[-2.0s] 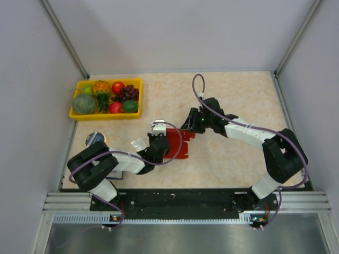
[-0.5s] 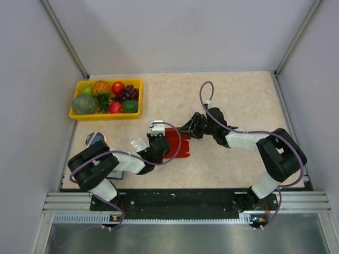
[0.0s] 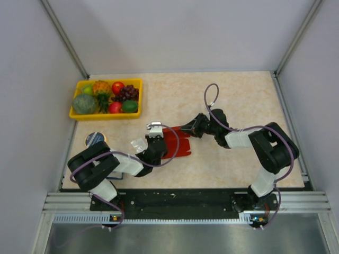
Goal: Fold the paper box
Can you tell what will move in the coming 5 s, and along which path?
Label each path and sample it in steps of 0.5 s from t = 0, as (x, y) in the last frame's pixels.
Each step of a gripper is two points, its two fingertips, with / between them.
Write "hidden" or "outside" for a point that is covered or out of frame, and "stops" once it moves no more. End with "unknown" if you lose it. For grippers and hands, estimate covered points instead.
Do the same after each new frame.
red paper box: (175, 142) (175, 142) (174, 145) (175, 145) (175, 144) (175, 144) (176, 145) (179, 147) stops
robot's right gripper: (180, 128)/(181, 129) (179, 127)/(179, 128) (193, 139)/(196, 139) (190, 142)/(194, 143) (190, 138)/(192, 139) (189, 139)/(189, 139) (189, 141)/(189, 141) (189, 142)/(191, 143) (191, 142)/(196, 144) (191, 144)/(194, 145) (191, 141)/(195, 142)

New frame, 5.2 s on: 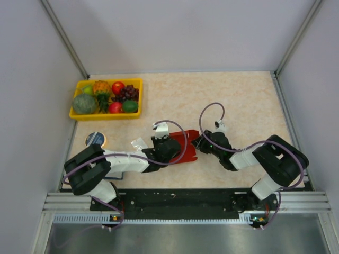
robot's right gripper: (192, 141)/(196, 142) (193, 141)/(195, 142) (197, 140)/(197, 141) (193, 140)/(193, 140) (187, 140)/(187, 140) (184, 141)/(185, 141) (196, 144)/(203, 142) (204, 140)/(209, 136) (199, 146)/(203, 142) (194, 141)/(194, 141) (193, 141)/(194, 141)

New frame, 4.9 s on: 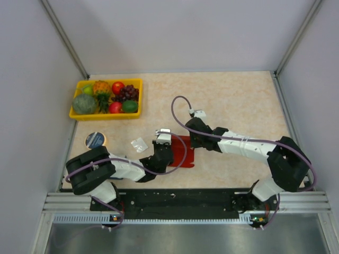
robot's right gripper: (193, 141)/(193, 141) (191, 145)/(195, 143) (187, 151)/(191, 147) (187, 149)/(189, 146) (188, 144)/(188, 144) (192, 140)/(192, 140) (191, 141)/(192, 141) (189, 146)/(190, 145) (186, 150)/(187, 148) (186, 141)/(188, 139) (186, 137)/(187, 136)

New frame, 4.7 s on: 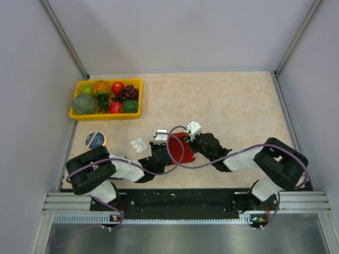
robot's right gripper: (186, 139)/(189, 137) (185, 134)/(185, 134) (186, 131)/(186, 131) (187, 134)/(188, 134) (186, 134)/(189, 133) (185, 129)/(185, 129) (185, 131)/(189, 131) (186, 136)/(192, 133) (186, 138)/(198, 133) (201, 148)/(215, 148) (189, 155)/(198, 162)

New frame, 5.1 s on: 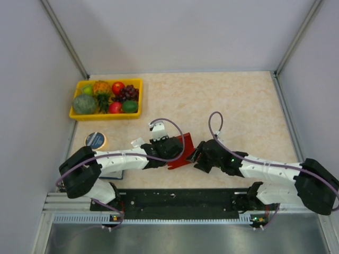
red paper box: (180, 151) (183, 150) (207, 137) (205, 145) stops
small clear plastic bag: (139, 144) (139, 144) hidden (140, 146) (140, 147) (140, 147) (143, 146) (192, 150) (204, 152) stops
robot's left gripper: (165, 145)/(165, 145) (159, 151)/(176, 148) (143, 149)/(159, 147) (132, 150)/(148, 142) (132, 153)/(146, 144) (135, 152)/(145, 145) (143, 148)/(147, 145) (198, 149)/(203, 149) (194, 149)/(208, 151) (174, 128)/(185, 136) (195, 122)/(199, 131)
robot's right gripper: (187, 159)/(194, 165) (190, 153)/(190, 153) (217, 135)/(217, 135) (209, 137)/(210, 136) (202, 127)/(211, 119) (225, 129)/(238, 122) (225, 140)/(238, 136) (226, 140)/(240, 139) (220, 145)/(231, 146) (218, 148)/(227, 148) (208, 141)/(217, 139)

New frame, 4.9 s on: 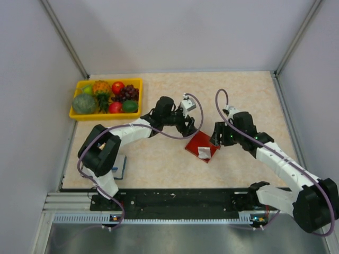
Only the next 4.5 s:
red paper box: (203, 145) (201, 142) (201, 142) (201, 142) (203, 136) (190, 137) (190, 144) (190, 145) (189, 142) (184, 137)
small clear plastic bag: (204, 153) (205, 145) (205, 145) (205, 145) (208, 140) (195, 140) (196, 149) (196, 152) (195, 150) (189, 145)
robot's left gripper: (192, 121)/(198, 131) (183, 130)/(187, 134) (175, 134)/(182, 139) (182, 137)/(188, 143) (188, 136)/(188, 136) (175, 135)/(175, 135) (173, 140)/(173, 140) (173, 140)/(173, 140) (173, 135)/(174, 135) (170, 128)/(170, 128)
robot's right gripper: (210, 141)/(219, 139) (193, 125)/(203, 122) (218, 123)/(227, 123) (217, 130)/(223, 128) (217, 132)/(223, 130) (208, 134)/(214, 131) (203, 136)/(206, 131) (203, 134)/(203, 133) (204, 133)/(204, 133) (200, 130)/(200, 130)

